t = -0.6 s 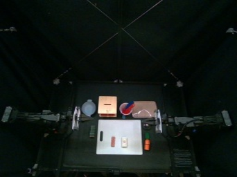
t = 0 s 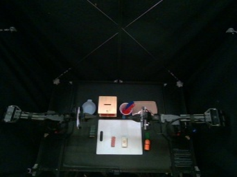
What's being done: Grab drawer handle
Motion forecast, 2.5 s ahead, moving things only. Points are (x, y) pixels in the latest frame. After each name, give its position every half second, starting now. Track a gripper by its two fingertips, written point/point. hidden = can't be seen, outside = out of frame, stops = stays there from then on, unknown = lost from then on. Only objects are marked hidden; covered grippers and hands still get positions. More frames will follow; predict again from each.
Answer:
left gripper: (96, 116)/(96, 116) (97, 113)/(97, 113) (100, 114)/(99, 113) (104, 118)/(102, 116) (107, 119)/(104, 117) (110, 118)/(105, 117)
right gripper: (127, 118)/(127, 117) (113, 110)/(113, 109) (104, 105)/(104, 105) stops

